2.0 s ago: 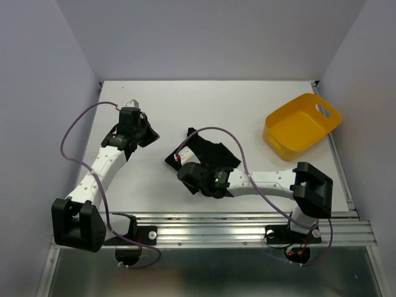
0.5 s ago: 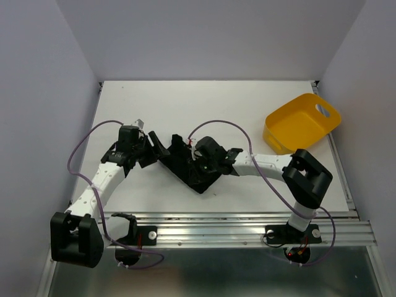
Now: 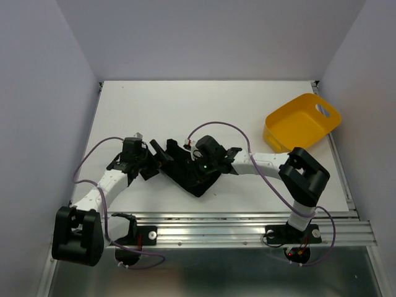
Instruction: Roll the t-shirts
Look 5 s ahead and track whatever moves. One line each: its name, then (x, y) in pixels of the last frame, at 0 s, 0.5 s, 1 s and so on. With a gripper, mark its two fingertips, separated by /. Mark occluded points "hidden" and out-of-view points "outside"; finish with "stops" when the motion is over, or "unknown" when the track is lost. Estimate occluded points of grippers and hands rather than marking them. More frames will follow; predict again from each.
robot's left gripper: (159, 171)/(172, 159) (167, 166)/(168, 165) (167, 166)/(167, 165) (166, 167)/(167, 166) (165, 167)/(166, 166) (156, 163)/(168, 153) (162, 157)/(162, 157) (170, 158)/(170, 158) (174, 158)/(174, 158) (176, 156)/(176, 156) (176, 154)/(176, 154)
robot's right gripper: (186, 186)/(188, 185) (186, 185)/(187, 184) (183, 182)/(195, 172) (182, 195)/(193, 178) (190, 184)/(191, 184) (189, 183)/(191, 181) (191, 181)/(192, 181) (193, 181)/(194, 181) (195, 178)/(196, 178) (201, 166)/(209, 164) (199, 175)/(199, 175)

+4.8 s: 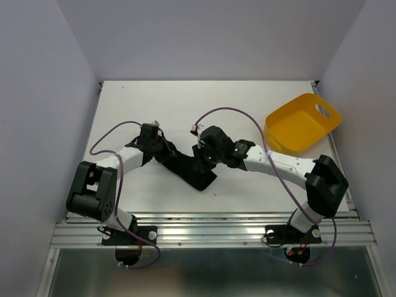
yellow plastic basket: (301, 126) (301, 126) (301, 126) (301, 126) (301, 126) (301, 126) (301, 126) (301, 126) (301, 126) (300, 126) (277, 124)
robot's left gripper: (176, 155)/(176, 155) (178, 150)/(178, 150) (174, 141)/(174, 141) (169, 144)/(169, 144) (171, 151)/(171, 151) (170, 146)/(170, 146) (167, 151)/(167, 151) (163, 145)/(163, 145) (153, 132)/(161, 127) (157, 136)/(168, 131) (158, 138)/(168, 133)
robot's right gripper: (195, 168)/(195, 167) (200, 175)/(200, 175) (206, 173)/(206, 173) (197, 161)/(197, 161) (191, 159)/(191, 159) (202, 154)/(202, 154) (210, 167)/(210, 167) (215, 159)/(216, 159) (250, 119)/(271, 122) (257, 129)/(277, 132) (227, 118)/(244, 119)

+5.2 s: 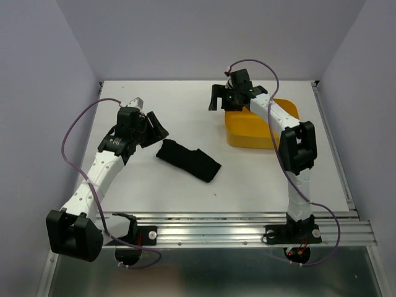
black t-shirt: (189, 161) (189, 161) (189, 161) (189, 161) (187, 160) (193, 169) (201, 178) (202, 178) stops
yellow plastic basket: (262, 123) (253, 122) stops
robot's left gripper: (157, 138)/(168, 133) (154, 142)/(166, 137) (148, 139)/(160, 133) (149, 139)/(161, 134) (151, 144)/(163, 140) (159, 158)/(172, 153) (163, 173)/(176, 166) (164, 185)/(177, 176) (171, 183)/(180, 178) (179, 179)/(179, 179) (180, 178)/(180, 178)
robot's right gripper: (209, 109)/(226, 110) (224, 116)/(243, 119) (216, 165)/(233, 171) (209, 169)/(220, 177) (207, 170)/(208, 171) (220, 177)/(220, 177) (228, 180)/(229, 181) (227, 180)/(233, 180) (224, 177)/(241, 179) (225, 179)/(239, 185) (225, 177)/(230, 181)

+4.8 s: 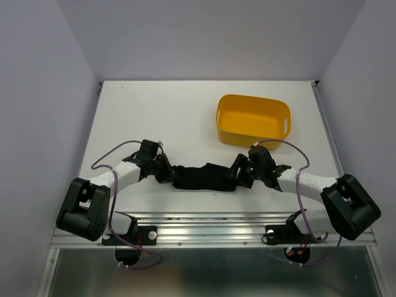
black t-shirt: (204, 178) (204, 176) (209, 163) (212, 135) (235, 110) (250, 118) (249, 126) (248, 131) (248, 133) stops
robot's left gripper: (180, 178)/(180, 178) (180, 177)/(180, 177) (181, 160)/(181, 160) (183, 130)/(183, 130) (213, 98)/(213, 98) (228, 110)/(228, 110) (227, 121)/(227, 121) (228, 127)/(228, 127) (228, 127)/(228, 127) (226, 128)/(234, 128) (223, 122)/(231, 121)
robot's right gripper: (224, 177)/(233, 182) (226, 177)/(229, 179) (232, 164)/(235, 166) (237, 140)/(241, 141) (261, 114)/(265, 116) (273, 123)/(277, 125) (271, 132)/(274, 133) (271, 136)/(274, 137) (271, 135)/(275, 137) (265, 133)/(278, 138) (269, 120)/(283, 125)

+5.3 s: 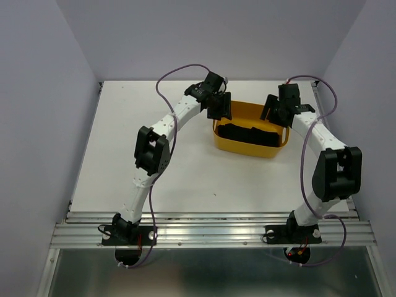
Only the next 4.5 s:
robot's left gripper: (221, 119)/(232, 118) (224, 112)/(233, 111) (217, 116)/(225, 115) (228, 156)/(228, 156) (237, 163)/(237, 163) (239, 159)/(239, 159) (237, 159)/(238, 159) (224, 147)/(225, 147) (186, 112)/(188, 112) (163, 104)/(165, 104)
robot's right gripper: (262, 117)/(275, 122) (248, 124)/(259, 128) (242, 128)/(254, 131) (243, 131)/(255, 133) (244, 130)/(256, 133) (241, 137)/(253, 140) (243, 135)/(257, 138) (261, 108)/(282, 115) (300, 109)/(322, 122) (308, 134)/(328, 149)

